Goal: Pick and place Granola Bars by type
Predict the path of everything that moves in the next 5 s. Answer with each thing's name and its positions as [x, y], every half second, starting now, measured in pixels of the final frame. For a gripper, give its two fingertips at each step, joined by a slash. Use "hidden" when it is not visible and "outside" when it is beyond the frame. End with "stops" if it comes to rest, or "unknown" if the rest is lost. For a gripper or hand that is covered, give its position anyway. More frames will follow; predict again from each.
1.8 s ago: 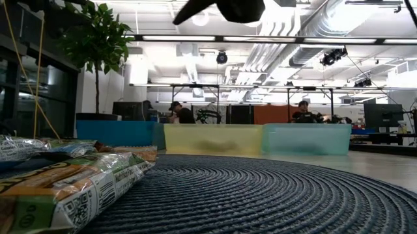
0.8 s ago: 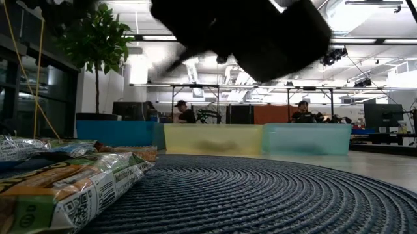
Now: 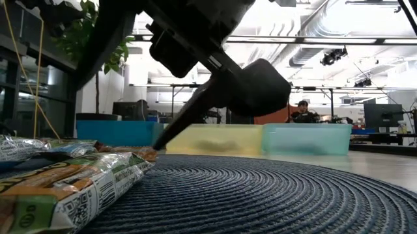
robot's left gripper: [82, 10]/outside [81, 10]/outside [82, 10]/outside [85, 13]/outside [100, 7]/outside outside outside outside outside [101, 73]/[167, 60] [81, 102]/[139, 97]
robot's right gripper: [80, 91]/[154, 143] [66, 70]/[135, 125] outside/[189, 30] outside [311, 2]/[318, 22] outside/[330, 20] outside/[330, 18] outside/[331, 18] outside/[332, 12] outside/[336, 4] outside/[340, 1]

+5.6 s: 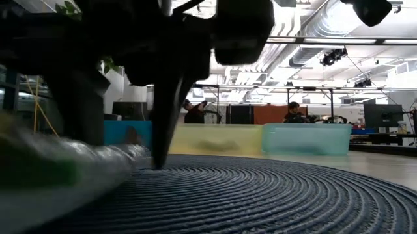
green and orange granola bar: [60, 173] [58, 171] [56, 170] [107, 120] [212, 45] [263, 55] [274, 80] [285, 103] [293, 124] [298, 140] [309, 149]
robot's left gripper: [106, 152]/[165, 147] [90, 154]/[146, 152] [113, 153]/[128, 153] [145, 130]/[156, 128] [227, 37]/[233, 35] [268, 35]/[271, 33] [280, 57]/[282, 56] [295, 81]/[297, 80] [298, 95]/[300, 95] [294, 100]/[300, 98] [278, 76]/[287, 71]

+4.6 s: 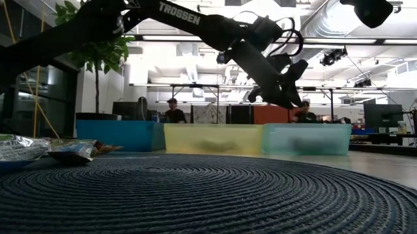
green and orange granola bar: [298, 144] [309, 149] stops
robot's left gripper: [294, 99]/[302, 96] [263, 73]/[272, 69] [202, 36]/[214, 34] [154, 39]/[175, 37] [72, 29]/[99, 29] [35, 32]/[38, 32] [3, 24]/[52, 29] outside/[46, 112] outside/[34, 102] outside/[48, 106] outside/[39, 117]
robot's right gripper: outside/[341, 1] outside/[342, 3] outside/[343, 6] outside/[345, 5] outside/[347, 4] outside/[352, 1] outside/[352, 2] outside/[354, 1] outside stops

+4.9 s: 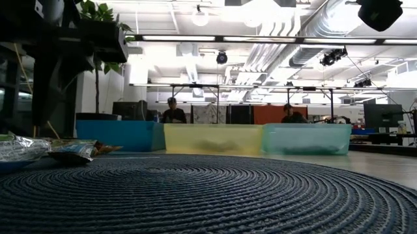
blue, red and silver granola bar: [20, 153] [20, 153] [19, 153] [16, 155] [21, 149] [93, 47] [190, 52] [210, 82] [213, 113] [213, 120] [217, 129]
blue and silver granola bar: [72, 153] [72, 153] [72, 153] [74, 154] [83, 155] stops
robot's left gripper: outside/[36, 114] outside/[40, 137] outside/[44, 153] outside/[32, 164] outside/[28, 154] [91, 69]/[109, 66] [195, 50]/[203, 47] [211, 79]/[216, 76] [213, 112]/[219, 110] [210, 112]/[216, 110] [211, 112]/[219, 110]

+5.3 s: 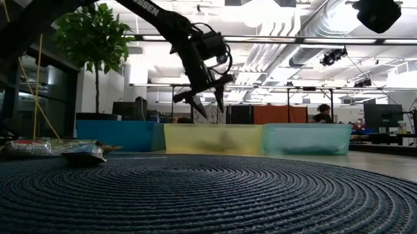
blue and silver granola bar: [83, 155] [83, 155] [83, 155] [83, 155] [83, 155] [83, 155] [89, 155] [120, 139] [194, 66] [254, 23] [246, 15]
robot's left gripper: [209, 112]/[223, 107] [183, 52]/[196, 46] [132, 30]/[154, 26] [113, 76]/[145, 78] [57, 100]/[101, 112] [75, 144]/[118, 150] [73, 152]/[116, 157] [108, 143]/[125, 143] [191, 67]/[199, 62] [256, 21]/[259, 13] [248, 10]/[249, 3]
robot's right gripper: outside/[354, 6] outside/[354, 8] outside/[354, 8] outside/[355, 5] outside/[359, 3] outside/[360, 3] outside/[362, 2] outside/[362, 2] outside/[359, 4] outside/[356, 5] outside/[353, 7]

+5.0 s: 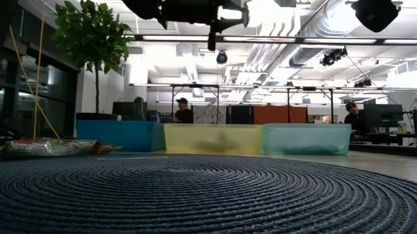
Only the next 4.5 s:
blue and silver granola bar: [246, 15] [268, 64] [280, 94] [279, 96] [278, 98] [289, 144] stops
robot's left gripper: [248, 10]/[249, 3] [273, 61]/[276, 55] [278, 87]/[283, 82] [278, 90]/[283, 85] [278, 92]/[284, 86] [288, 96]/[300, 83] [242, 79]/[259, 73] [193, 52]/[211, 51] [112, 56]/[134, 56] [60, 107]/[83, 102]

